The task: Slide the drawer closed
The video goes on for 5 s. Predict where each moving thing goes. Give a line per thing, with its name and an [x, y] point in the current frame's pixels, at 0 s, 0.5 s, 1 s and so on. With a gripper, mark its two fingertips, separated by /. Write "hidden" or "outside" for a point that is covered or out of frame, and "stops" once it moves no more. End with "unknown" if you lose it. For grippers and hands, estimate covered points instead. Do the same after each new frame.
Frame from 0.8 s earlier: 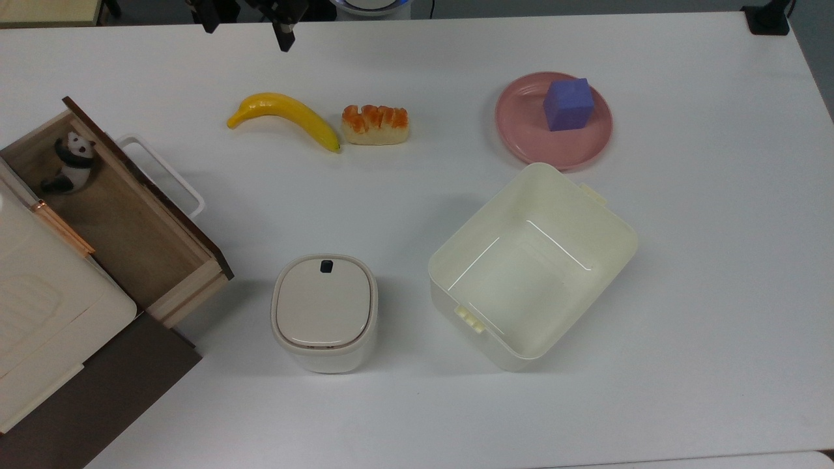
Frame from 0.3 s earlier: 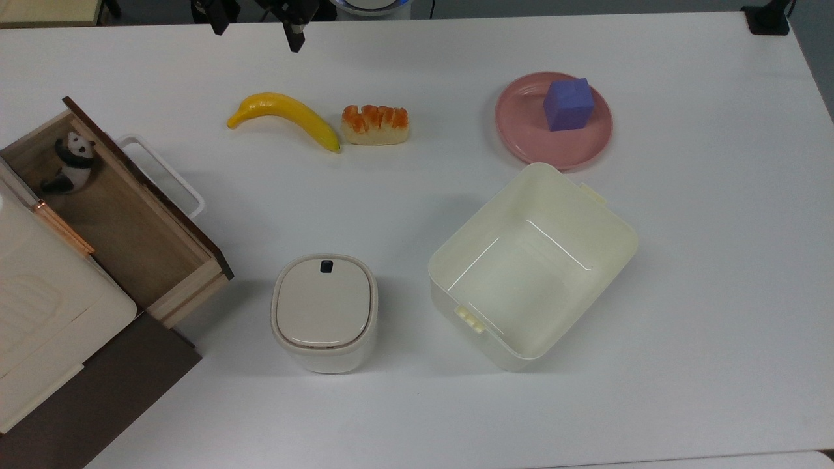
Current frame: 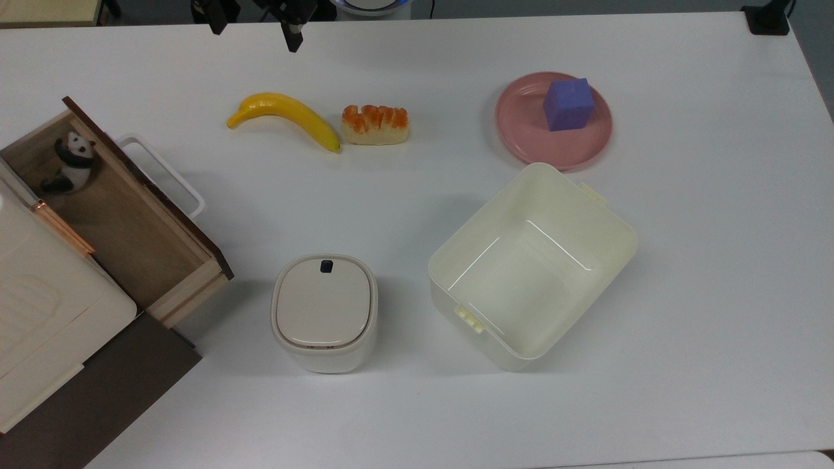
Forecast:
wooden drawer with white handle: [110, 219] [110, 219] [110, 219] [110, 219] [110, 219] [110, 219] [110, 219] [102, 223] [85, 232] [65, 246] [47, 260]
toy panda: [70, 163] [70, 163] [70, 163] [70, 163] [70, 163] [70, 163] [70, 163] [62, 167] [44, 176] [33, 185] hidden
gripper: [223, 30]/[291, 46] [206, 21]/[275, 38] [194, 11]/[263, 32] [183, 12]/[240, 32] [216, 52]/[217, 53] [193, 132]/[194, 132] [190, 152]/[190, 152] [162, 170]/[163, 170] [138, 176]/[138, 177] [115, 189]/[115, 189] [85, 197]/[86, 197]

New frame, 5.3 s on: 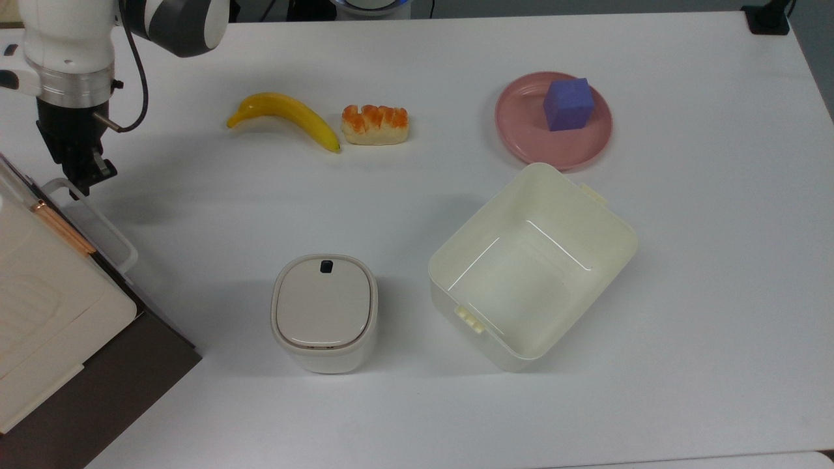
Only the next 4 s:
gripper: [77, 197]/[77, 198] [71, 196]/[72, 197] [90, 175]/[90, 175] [160, 115]/[161, 116] [230, 51]/[231, 51] [261, 38]/[261, 39] [273, 35]/[273, 35] [291, 28]/[296, 29] [262, 19]/[322, 28]

